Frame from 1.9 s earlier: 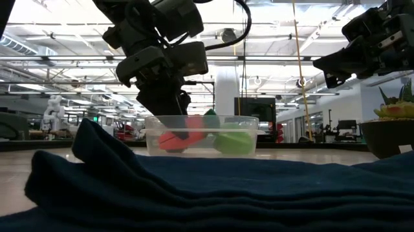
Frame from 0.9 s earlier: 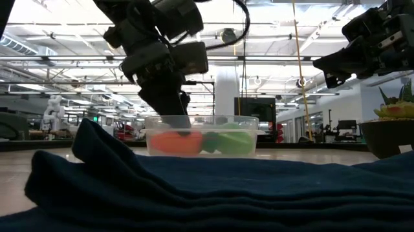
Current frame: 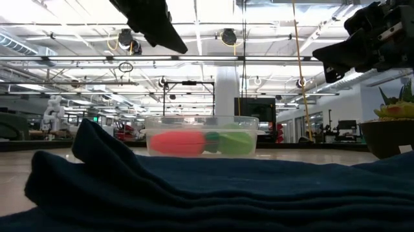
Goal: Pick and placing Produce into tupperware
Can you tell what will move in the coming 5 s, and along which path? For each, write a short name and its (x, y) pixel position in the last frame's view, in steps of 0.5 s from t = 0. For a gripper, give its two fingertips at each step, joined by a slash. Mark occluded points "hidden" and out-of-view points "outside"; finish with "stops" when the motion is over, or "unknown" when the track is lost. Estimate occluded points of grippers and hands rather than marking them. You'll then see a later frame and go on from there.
robot's left gripper: (187, 50)/(187, 50) (198, 34)/(198, 34) (192, 11)/(192, 11) (142, 9)/(142, 9) (131, 24)/(131, 24) (112, 52)/(112, 52) (102, 51)/(102, 51) (93, 39)/(93, 39) (90, 23)/(90, 23) (98, 55)/(98, 55) (95, 60)/(95, 60)
robot's right gripper: (313, 54)/(313, 54) (318, 40)/(318, 40) (325, 39)/(325, 39) (329, 42)/(329, 42) (329, 36)/(329, 36) (329, 42)/(329, 42) (328, 47)/(328, 47) (333, 42)/(333, 42) (333, 33)/(333, 33) (338, 28)/(338, 28) (336, 44)/(336, 44)

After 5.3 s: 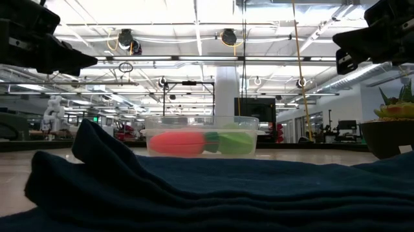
robot's right gripper: (336, 37)/(336, 37) (336, 33)/(336, 33) (330, 45)/(330, 45) stops

